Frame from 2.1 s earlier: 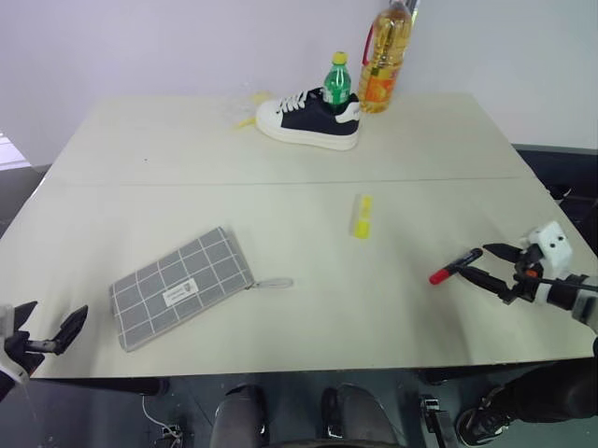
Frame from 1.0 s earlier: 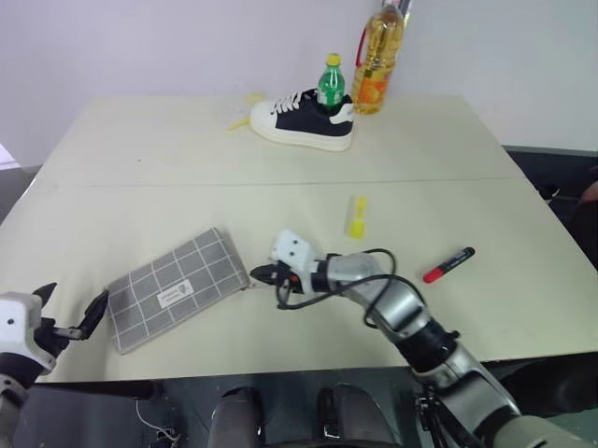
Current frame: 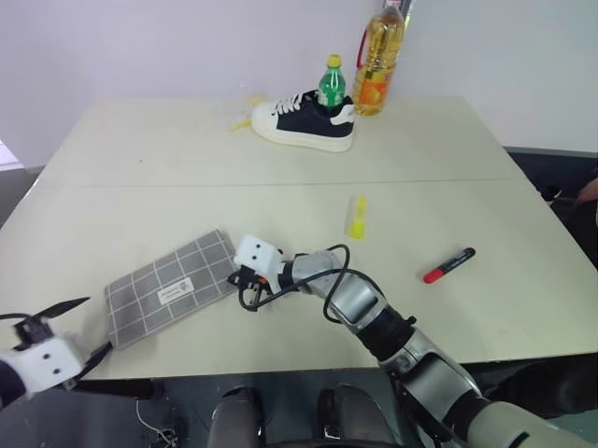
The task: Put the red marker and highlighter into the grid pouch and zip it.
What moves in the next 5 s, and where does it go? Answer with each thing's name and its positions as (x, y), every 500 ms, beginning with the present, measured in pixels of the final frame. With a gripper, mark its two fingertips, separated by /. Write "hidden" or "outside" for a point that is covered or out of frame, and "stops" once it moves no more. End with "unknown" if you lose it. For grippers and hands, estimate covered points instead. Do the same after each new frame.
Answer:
gray grid pouch: (175, 288) (174, 283) (196, 265) (234, 225) (239, 223) (259, 215) (288, 199) (278, 193) (267, 188) stops
yellow highlighter: (360, 217) (360, 217) (358, 217) (352, 216) (355, 216) (355, 216) (355, 216) (357, 216) (359, 216) (344, 209) (329, 198)
left gripper: (91, 298)/(112, 343) (132, 308)/(129, 311) (155, 292)/(153, 298) (191, 264)/(195, 268) (202, 260)/(207, 264) (229, 245)/(232, 250) (252, 228)/(256, 231) (241, 223)/(244, 227) (229, 218)/(233, 222) stops
right gripper: (227, 280)/(230, 277) (226, 279)/(229, 276) (251, 254)/(256, 248) (294, 217)/(307, 198) (282, 216)/(290, 208) (275, 228)/(277, 224) (262, 239)/(266, 233) (299, 232)/(306, 215) (335, 225)/(345, 197) (341, 217)/(352, 207) (333, 208)/(341, 194)

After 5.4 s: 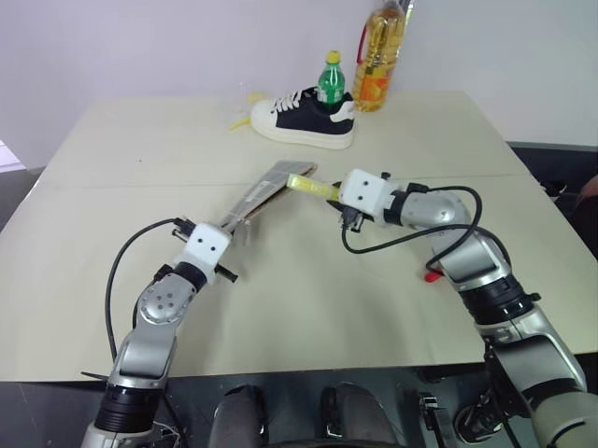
gray grid pouch: (268, 191) (279, 207) (287, 220) (295, 220) (308, 221) (322, 222) (321, 216) (312, 206) (320, 208) (330, 201) (333, 180)
yellow highlighter: (317, 189) (308, 210) (304, 225) hidden hidden hidden hidden hidden hidden hidden hidden
black marker with red cap: (450, 264) (450, 264) (450, 264) (450, 263) (448, 262) (446, 260) (413, 229) (367, 208) (350, 213) (345, 200) (364, 177)
left gripper: (231, 222)/(235, 226) (239, 234)/(243, 239) (248, 242)/(250, 248) (256, 239)/(258, 245) (268, 236)/(271, 241) (281, 233)/(283, 238) (279, 225)/(281, 231) (268, 217)/(271, 223) (275, 219)/(278, 225) (284, 217)/(288, 222) (288, 205)/(291, 208)
right gripper: (327, 201)/(333, 185) (320, 212)/(322, 201) (317, 225)/(318, 199) (335, 234)/(341, 190) (378, 242)/(386, 216) (422, 251)/(432, 242) (405, 226)/(413, 222) (354, 209)/(355, 202) (329, 217)/(330, 211) (306, 209)/(314, 187) (306, 198)/(323, 159)

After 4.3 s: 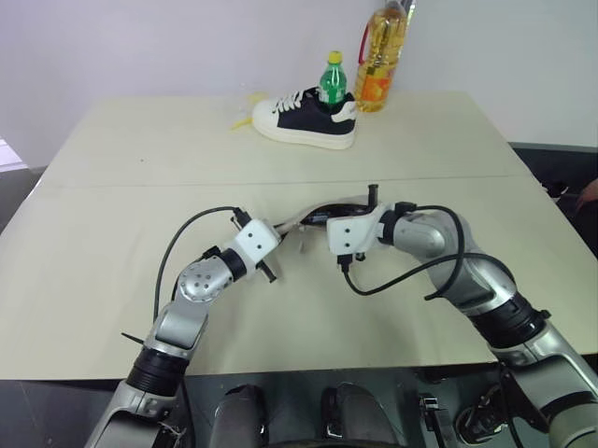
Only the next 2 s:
gray grid pouch: (327, 211) (335, 187) (330, 170) (322, 179) (313, 194)
black marker with red cap: (332, 216) (364, 177) hidden hidden hidden
left gripper: (284, 224)/(288, 230) (285, 207)/(288, 211) (294, 201)/(296, 205) (284, 205)/(286, 209) (269, 212)/(271, 216)
right gripper: (301, 222)/(303, 217) (315, 189)/(330, 141) (293, 211)/(313, 185) (334, 195)/(347, 181) (391, 169)/(393, 165)

